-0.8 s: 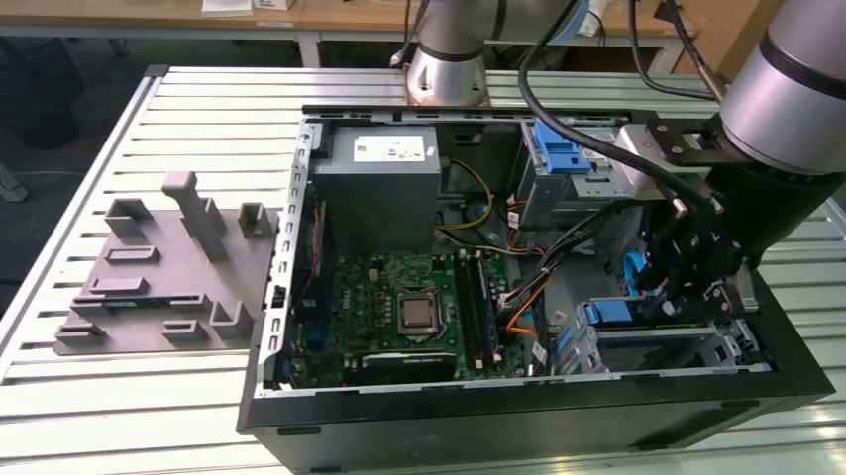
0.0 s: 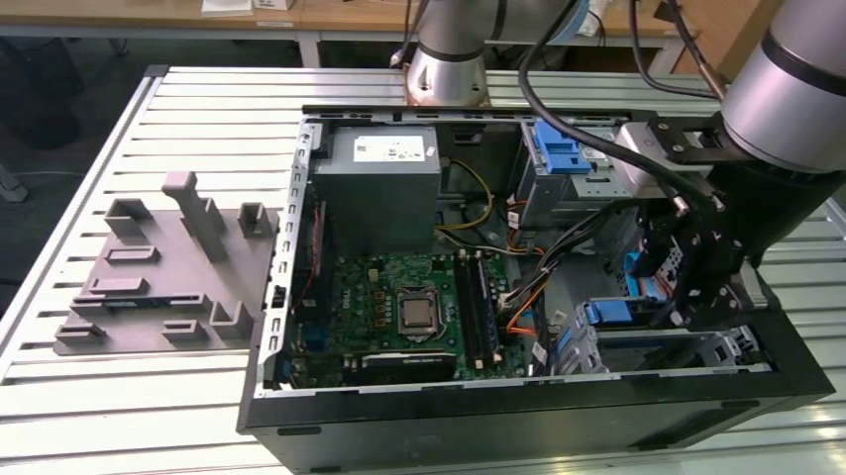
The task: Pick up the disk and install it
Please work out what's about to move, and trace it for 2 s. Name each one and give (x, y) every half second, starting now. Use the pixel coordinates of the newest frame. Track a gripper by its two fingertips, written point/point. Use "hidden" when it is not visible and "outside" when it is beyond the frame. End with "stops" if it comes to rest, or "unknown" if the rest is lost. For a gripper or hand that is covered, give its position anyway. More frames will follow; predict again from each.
gripper: (643, 275)/(664, 323) (645, 271)/(667, 319) (647, 269)/(668, 317) (650, 266)/(672, 313) (656, 273)/(669, 301)

